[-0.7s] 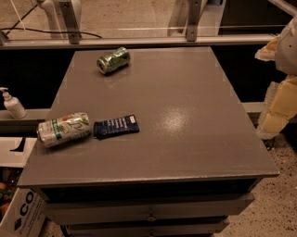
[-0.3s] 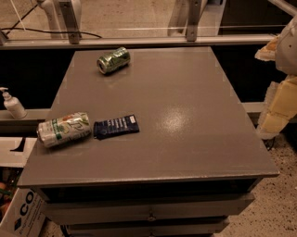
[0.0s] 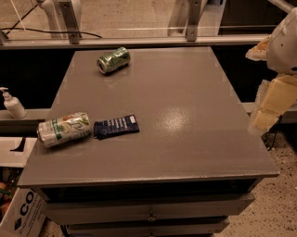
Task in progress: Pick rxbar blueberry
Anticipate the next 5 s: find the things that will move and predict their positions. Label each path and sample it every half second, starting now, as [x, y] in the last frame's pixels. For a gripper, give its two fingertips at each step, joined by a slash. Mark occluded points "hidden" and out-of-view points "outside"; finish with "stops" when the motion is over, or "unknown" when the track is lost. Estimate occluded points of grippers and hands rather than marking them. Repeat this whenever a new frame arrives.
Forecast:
dark blue RXBAR blueberry bar: [116, 127] [116, 127] [116, 127] [116, 127] [116, 127] [116, 127] [116, 127] [116, 127] [116, 128] [118, 126] [122, 121]
robot gripper: [255, 132]/[247, 56] [218, 129]/[207, 56] [194, 133]/[181, 61] [173, 138]/[160, 67] [148, 137]/[138, 71] [136, 141]/[131, 82] [132, 146]/[128, 91] [129, 147]/[126, 99] [124, 143]/[123, 109] [123, 138]/[123, 115] [128, 131]/[128, 112]

